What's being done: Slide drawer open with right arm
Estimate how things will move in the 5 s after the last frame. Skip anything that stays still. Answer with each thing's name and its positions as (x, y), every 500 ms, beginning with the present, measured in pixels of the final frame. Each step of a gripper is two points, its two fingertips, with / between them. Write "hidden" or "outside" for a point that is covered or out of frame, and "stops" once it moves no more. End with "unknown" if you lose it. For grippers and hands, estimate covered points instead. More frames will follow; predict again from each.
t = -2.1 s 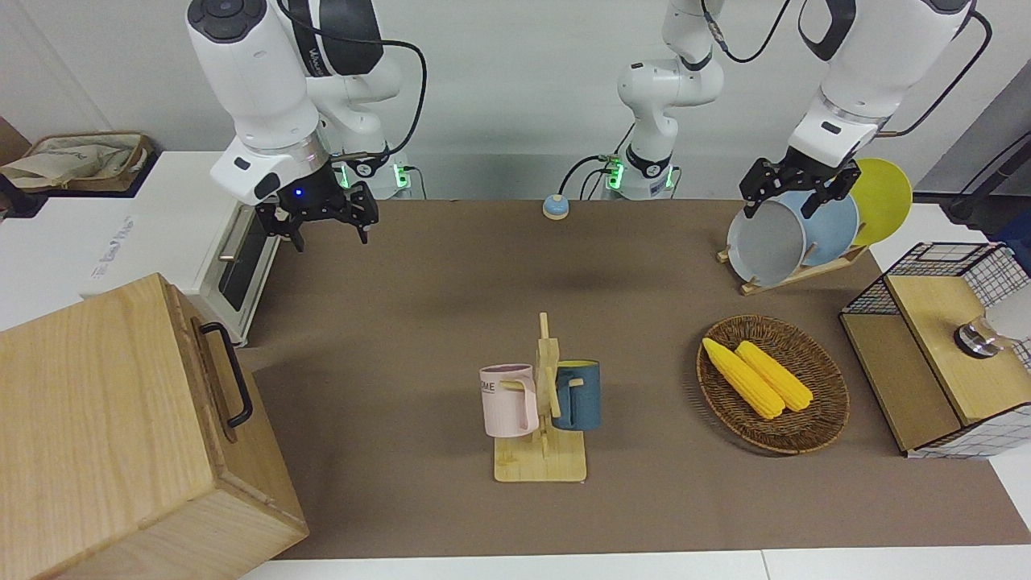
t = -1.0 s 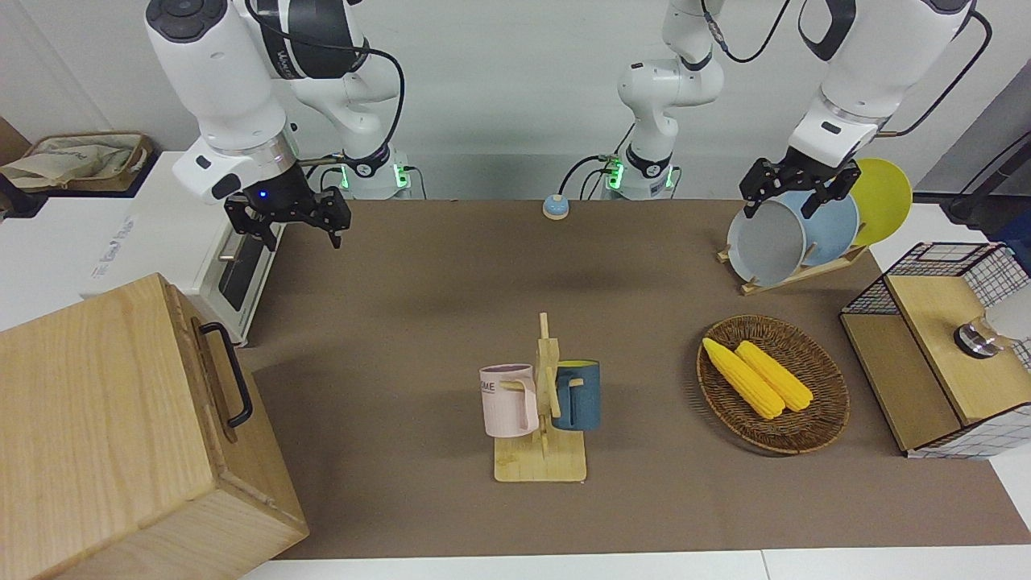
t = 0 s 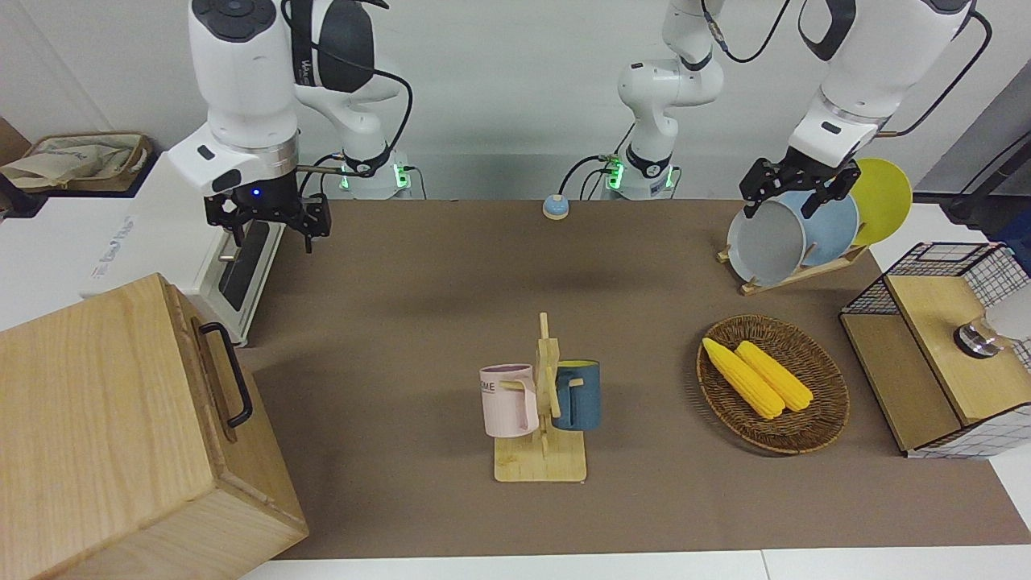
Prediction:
wooden drawer with black handle: (139, 429) (139, 429) (139, 429) (139, 429) (139, 429) (139, 429) (139, 429) (145, 426) (184, 407) (233, 384) (269, 368)
small green packet: hidden hidden hidden hidden hidden hidden hidden hidden (223, 361) (280, 335) (320, 317)
robot's right gripper: (244, 242)/(308, 248) (237, 236)/(304, 250) (266, 271)/(325, 290) (265, 317)/(307, 335) (233, 343)/(267, 360) (217, 352)/(249, 373) (219, 362)/(227, 368) (225, 360)/(231, 364) (271, 338)/(275, 343) (329, 311)/(332, 316) (366, 293)/(369, 298)

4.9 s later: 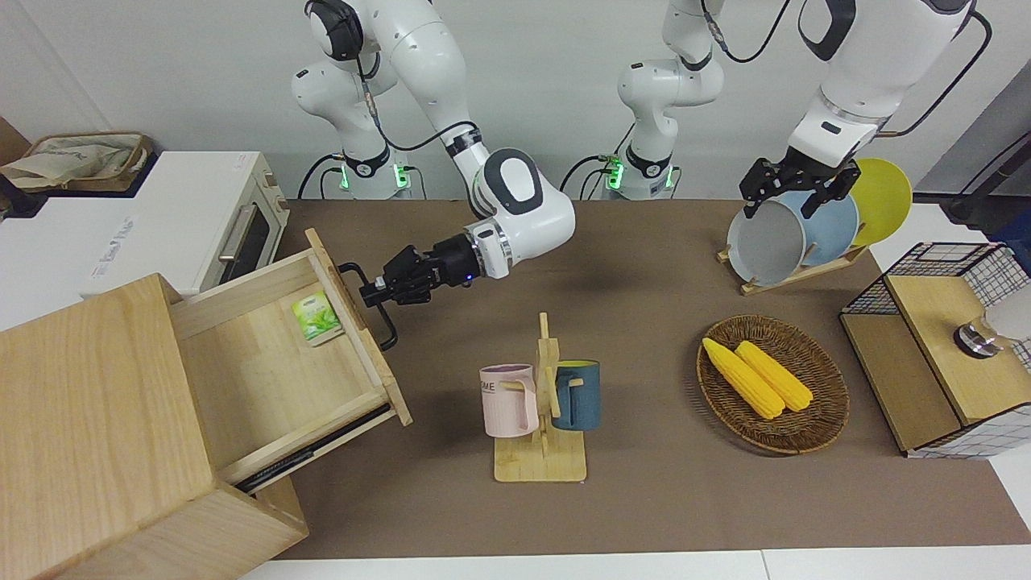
wooden drawer with black handle: (266, 369) (285, 359) (290, 358) stops
small green packet: (317, 319) (339, 308) (345, 306) stops
robot's right gripper: (362, 295)/(364, 300) (384, 284)/(387, 289) (389, 281)/(391, 286) (388, 271)/(394, 286) (392, 256)/(403, 286) (413, 243)/(428, 276) (426, 223)/(458, 252) (386, 212)/(437, 236) (333, 203)/(392, 218) (280, 221)/(341, 225) (283, 247)/(343, 243)

